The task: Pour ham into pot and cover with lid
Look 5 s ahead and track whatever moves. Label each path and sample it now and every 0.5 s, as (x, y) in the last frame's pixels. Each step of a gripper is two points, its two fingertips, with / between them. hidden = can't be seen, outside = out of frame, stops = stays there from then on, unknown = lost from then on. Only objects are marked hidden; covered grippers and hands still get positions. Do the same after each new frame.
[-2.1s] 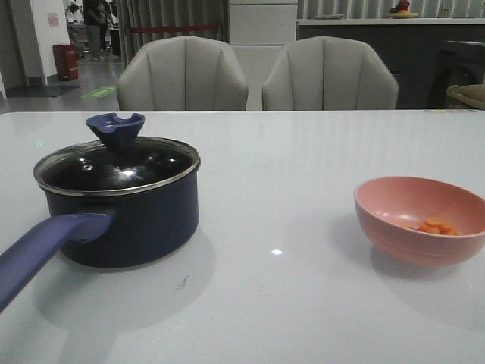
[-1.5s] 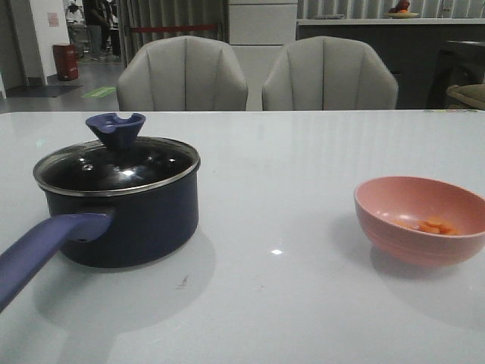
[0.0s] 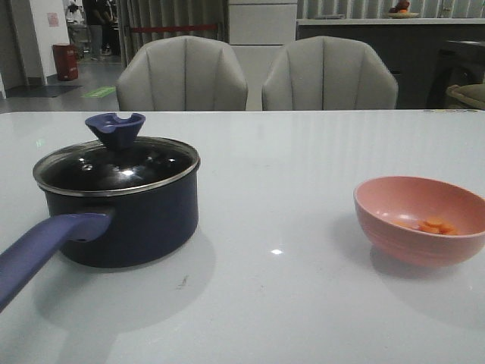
glass lid with blue knob: (117, 161) (117, 161) (117, 161) (117, 161) (117, 161) (117, 161) (117, 161) (117, 161) (65, 139) (11, 117) (8, 153)
left gripper: outside outside outside outside (46, 71)/(120, 74) (79, 107)/(155, 115) (83, 128)/(158, 135) (87, 138)/(151, 144) outside outside outside

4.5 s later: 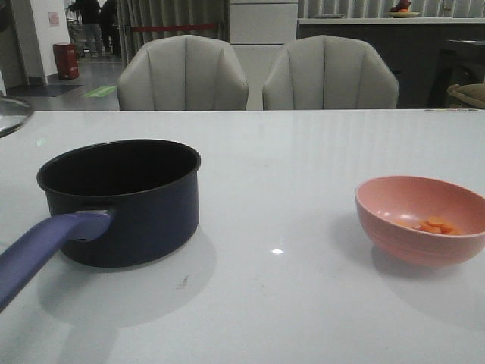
glass lid with blue knob: (9, 116) (8, 155) (7, 194) (6, 226) stops

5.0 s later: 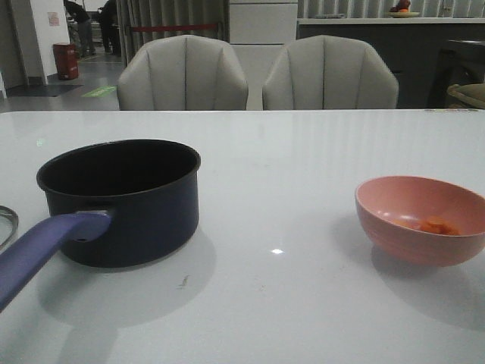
pink bowl: (422, 221) (419, 215) (415, 209) (330, 146) (223, 68) (150, 35) (102, 35) (110, 85) (124, 51) (201, 36) (358, 92)
orange ham slices: (436, 227) (426, 221) (417, 216) (331, 160) (224, 91) (155, 68) (113, 79) (152, 181) hidden hidden hidden
right gripper: outside outside (455, 213)/(471, 218) (371, 145)/(387, 151) (264, 59)/(279, 67) (186, 34)/(201, 44) (129, 55)/(143, 65) (143, 123)/(158, 130) (145, 72)/(159, 81) (243, 25)/(258, 33) (389, 87)/(409, 94)

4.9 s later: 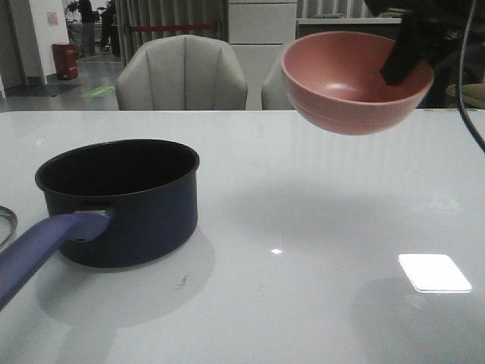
pink bowl: (357, 82) (363, 149) (369, 217) stops
right gripper: (389, 80)/(407, 88) (393, 122)/(420, 126) (396, 164)/(433, 163) (419, 21)/(430, 35) outside outside outside outside outside outside outside

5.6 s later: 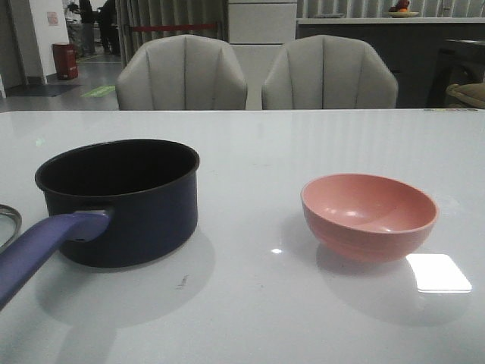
glass lid with blue knob: (8, 225) (11, 183) (13, 141) (15, 99) (100, 113) (113, 153) (117, 158) stops
left gripper: outside outside outside (0, 77)/(10, 82) (65, 89)/(126, 95) (81, 129)/(140, 137) (85, 129)/(148, 137) (71, 89)/(143, 96) (45, 38)/(124, 42) outside outside

